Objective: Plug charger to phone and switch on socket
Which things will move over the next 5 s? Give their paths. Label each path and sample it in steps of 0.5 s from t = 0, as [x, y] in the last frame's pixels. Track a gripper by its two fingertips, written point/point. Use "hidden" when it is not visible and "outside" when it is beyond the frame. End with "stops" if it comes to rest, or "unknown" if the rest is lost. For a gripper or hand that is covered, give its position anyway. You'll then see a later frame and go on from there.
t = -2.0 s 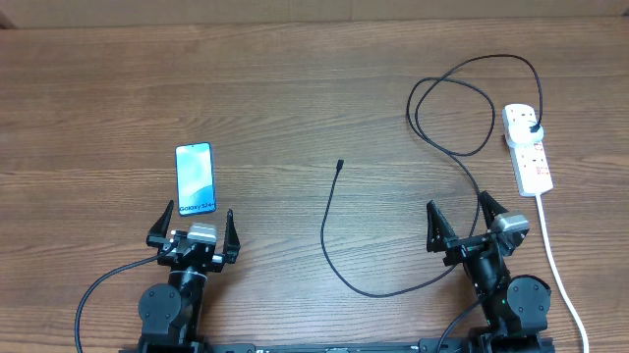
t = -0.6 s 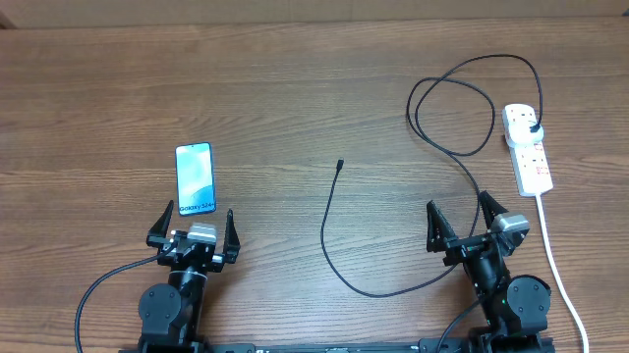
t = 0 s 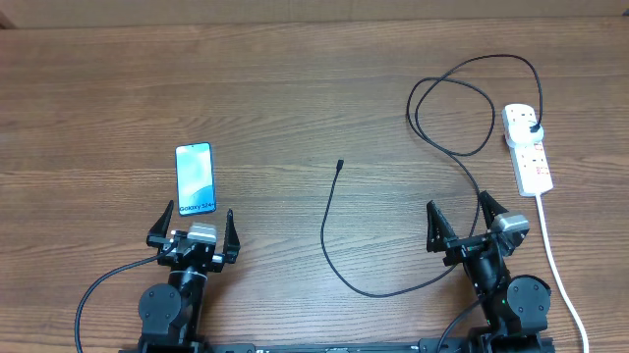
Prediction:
robot's left gripper: [174, 203]/[228, 211] [174, 203]/[228, 211] [174, 203]/[228, 211] [174, 203]/[228, 211] [174, 203]/[228, 211] [174, 203]/[228, 211] [174, 203]/[228, 211] [167, 203]/[221, 210] [166, 202]/[221, 208] [148, 191]/[209, 195] [152, 167]/[214, 174]

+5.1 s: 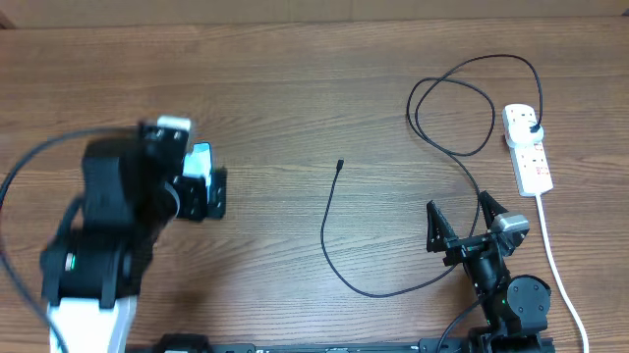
robot's left gripper: [161, 166]/[221, 174] [214, 166]/[260, 169] [204, 163]/[250, 156] [201, 166]/[247, 158] [201, 170]/[246, 160] [203, 178]/[247, 169] [178, 183]/[222, 168] [173, 180]/[217, 165] [178, 188]/[220, 174] stops

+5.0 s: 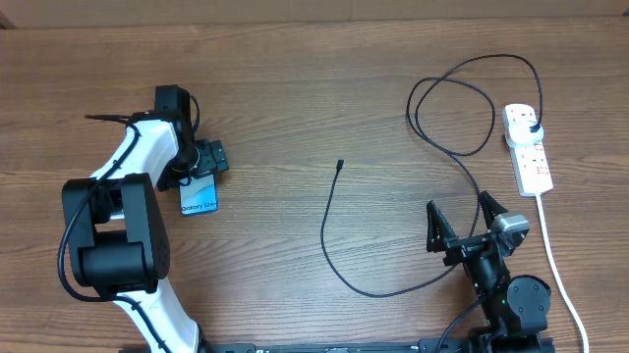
blue-screen Galaxy smartphone: [197, 178] [213, 177] [226, 176] [228, 176] [228, 176] [227, 176] [226, 176] [228, 175] [239, 163] [261, 158] [266, 158]
robot's left gripper: [178, 184]/[219, 170] [183, 183]/[220, 171] [211, 181]/[251, 174] [209, 186]/[251, 177] [208, 186]/[248, 176] [208, 183]/[248, 173] [211, 182]/[243, 174] [212, 187]/[244, 180] [227, 164]/[258, 154] [252, 166]/[280, 151] [260, 168]/[287, 150]

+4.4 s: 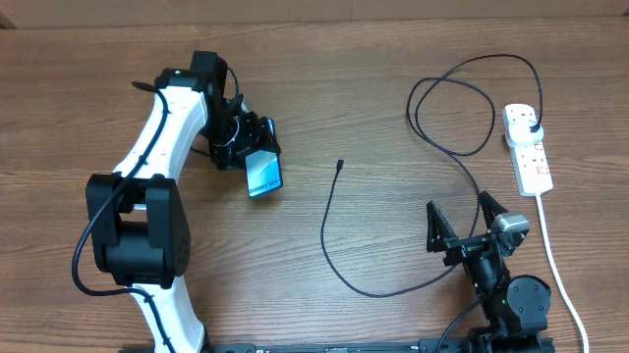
blue-screen Galaxy smartphone: [260, 158] [265, 158] [269, 159] [279, 154] [290, 149] [295, 144] [296, 142] [284, 149] [259, 162] [241, 170] [239, 171]
robot's left gripper: [250, 165]/[278, 151] [258, 168]/[285, 151] [264, 173]/[286, 148] [282, 171]/[298, 139] [294, 165]/[306, 130] [299, 162]/[307, 126] [298, 160]/[306, 124] [293, 165]/[301, 130] [245, 182]/[257, 152] [230, 183]/[243, 154] [228, 183]/[242, 155]
robot's right gripper: [433, 204]/[481, 195] [433, 204]/[481, 195] [433, 204]/[481, 195] [433, 204]/[481, 195] [433, 204]/[481, 195] [433, 204]/[481, 195] [433, 204]/[481, 195] [433, 204]/[481, 195] [433, 204]/[481, 195] [420, 212]/[464, 196] [407, 202]/[447, 183]

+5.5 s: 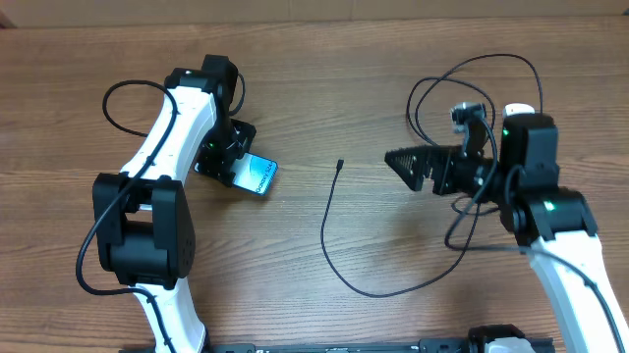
blue-screen Galaxy smartphone: [242, 170] [251, 169] [257, 167] [265, 167] [275, 169] [285, 171] [293, 167] [327, 150] [361, 132] [376, 102] [359, 96]
robot's left gripper: [231, 183]/[244, 154] [243, 183]/[255, 154] [251, 182]/[263, 153] [265, 184]/[278, 155] [278, 186]/[290, 156] [280, 185]/[292, 155] [280, 188]/[294, 152] [285, 184]/[303, 143] [315, 152]/[334, 109] [333, 125]/[346, 83] [341, 109]/[348, 71]
robot's right gripper: [388, 157]/[421, 154] [338, 157]/[357, 165] [303, 162]/[318, 173] [289, 169]/[303, 178] [291, 172]/[299, 177] [293, 173]/[296, 175] [298, 171]/[298, 171] [333, 167]/[333, 167] [372, 134]/[372, 134] [384, 107]/[384, 107] [364, 101]/[364, 101]

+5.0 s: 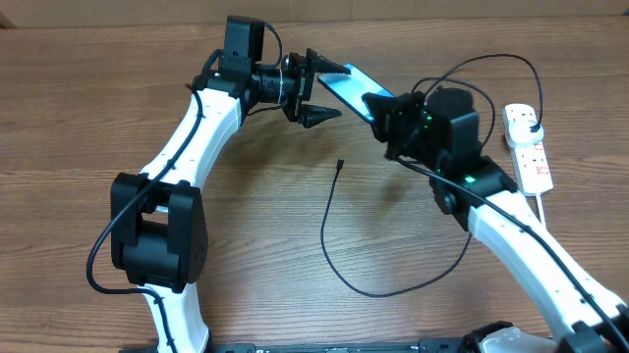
blue-screen Galaxy smartphone: [359, 96] [353, 96] [347, 97] [345, 98] [341, 100] [333, 109] [286, 120] [255, 106] stops
robot's left gripper: [341, 109]/[348, 71] [342, 100]/[345, 83] [341, 95]/[343, 86] [341, 94]/[342, 87] [341, 91]/[341, 90] [329, 103]/[329, 102] [285, 113]/[285, 112] [249, 93]/[249, 93] [255, 94]/[255, 93] stops
robot's right gripper: [364, 101]/[364, 101] [348, 106]/[348, 106] [347, 102]/[347, 102] [345, 103]/[345, 103] [347, 94]/[344, 106] [352, 106]/[358, 141] [373, 136]/[390, 150] [360, 135]/[371, 140] [334, 162]/[344, 165] [332, 167]/[340, 170] [336, 171]/[337, 171]

